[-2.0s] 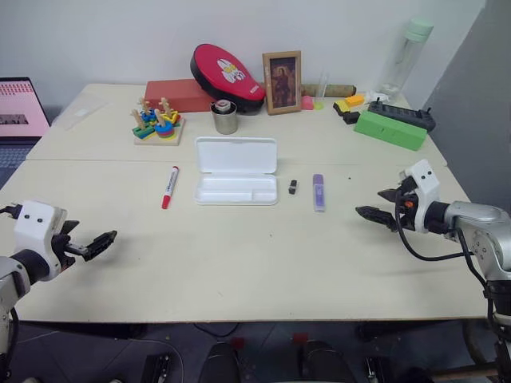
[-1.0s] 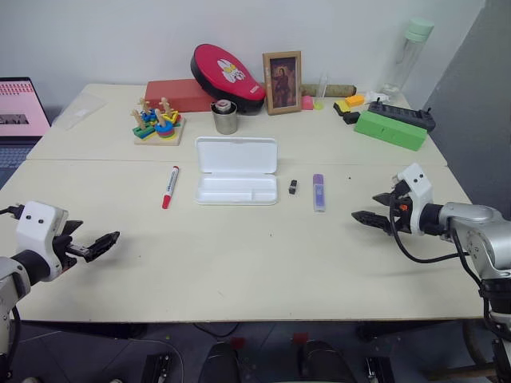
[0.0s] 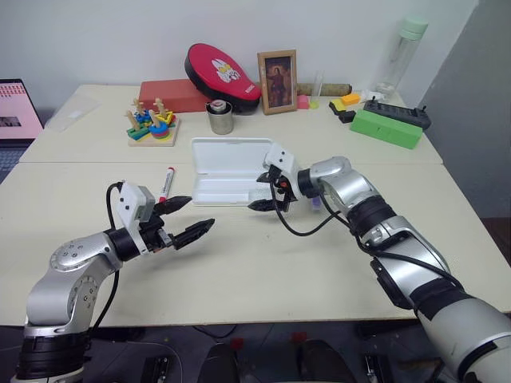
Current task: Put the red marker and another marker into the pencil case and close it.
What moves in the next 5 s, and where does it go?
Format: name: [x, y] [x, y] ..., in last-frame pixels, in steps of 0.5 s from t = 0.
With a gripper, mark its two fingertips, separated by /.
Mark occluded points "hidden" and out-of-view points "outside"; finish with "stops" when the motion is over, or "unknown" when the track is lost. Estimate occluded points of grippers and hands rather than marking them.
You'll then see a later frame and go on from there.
white pencil case: [232, 172] [232, 172] [241, 175] [234, 203] [233, 215] [235, 215] stops
left gripper: [215, 220]/[192, 198] [222, 215]/[199, 193] [215, 218]/[192, 197] [183, 237]/[156, 219] [178, 244]/[151, 225] [179, 243]/[152, 223] [177, 237]/[149, 220] [166, 207]/[133, 200] [180, 196]/[152, 196] [175, 195]/[160, 195] [172, 194]/[165, 193]
right gripper: [248, 206]/[256, 180] [254, 210]/[256, 197] [256, 211]/[258, 205] [261, 236]/[262, 232] [261, 249]/[262, 244] [259, 251]/[260, 247] [252, 256]/[253, 240] [242, 240]/[246, 203] [246, 199]/[259, 168] [242, 174]/[259, 142] [240, 179]/[255, 144]

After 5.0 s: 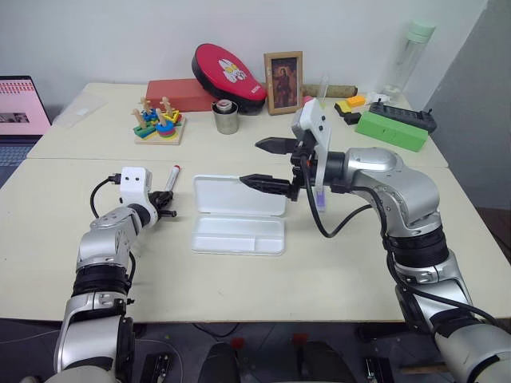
red and white marker: [169, 186] [209, 119] [242, 212] [237, 225] [237, 229] [239, 228] [239, 228] [236, 229] [232, 230] [234, 230] [236, 229]
flat purple marker: [320, 193] [320, 193] [315, 192] [316, 192] [317, 192] [319, 192] [318, 192] [312, 167] [289, 151] [247, 196] [215, 238]
left gripper: [172, 194]/[165, 193] [207, 134]/[201, 128] [231, 218]/[229, 210] [228, 229]/[226, 217] [236, 225]/[233, 203] [267, 193]/[250, 165] [276, 184]/[256, 157] [262, 190]/[242, 162] [227, 213]/[205, 187] [195, 244]/[168, 222] [170, 264]/[140, 246]
right gripper: [240, 179]/[255, 144] [285, 158]/[297, 120] [293, 186]/[304, 147] [294, 197]/[306, 160] [296, 196]/[310, 163] [309, 190]/[330, 176] [311, 201]/[328, 197] [312, 180]/[322, 175] [293, 165]/[302, 158] [256, 206]/[261, 197] [227, 244]/[228, 234]

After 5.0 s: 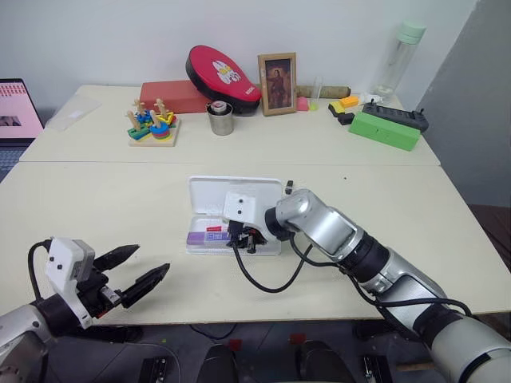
small black and gray eraser: [289, 187] [289, 187] [290, 187] [290, 187] [285, 187] [287, 187] [289, 186] [283, 198] [273, 222] [267, 242] [269, 246]
left gripper: [170, 264]/[140, 246] [172, 251]/[141, 234] [182, 241]/[152, 222] [218, 208]/[194, 187] [240, 200]/[218, 177] [243, 200]/[220, 179] [243, 201]/[220, 179] [234, 215]/[213, 191] [220, 239]/[202, 211] [213, 251]/[196, 220] [217, 244]/[199, 214]
right gripper: [227, 244]/[228, 234] [228, 247]/[230, 234] [230, 228]/[239, 205] [266, 138]/[292, 122] [286, 184]/[308, 176] [281, 185]/[300, 178] [284, 187]/[296, 181] [281, 205]/[288, 196] [274, 228]/[278, 219] [267, 247]/[271, 236] [261, 241]/[266, 217]

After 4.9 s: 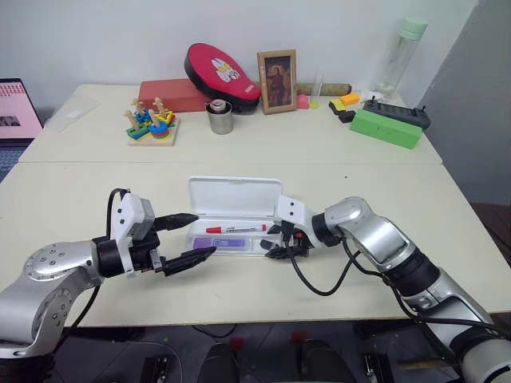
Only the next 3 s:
white pencil case: [234, 217] [234, 217] [234, 217] [233, 219] [231, 233] stops
left gripper: [216, 248]/[199, 217] [220, 229]/[200, 203] [211, 196]/[183, 180] [209, 201]/[182, 182] [206, 223]/[183, 201] [203, 236]/[181, 213] [174, 195]/[144, 184]
right gripper: [264, 255]/[267, 232] [250, 185]/[261, 155] [259, 154]/[266, 147] [254, 177]/[259, 172] [248, 211]/[252, 207] [244, 234]/[246, 229] [270, 190]/[278, 178]

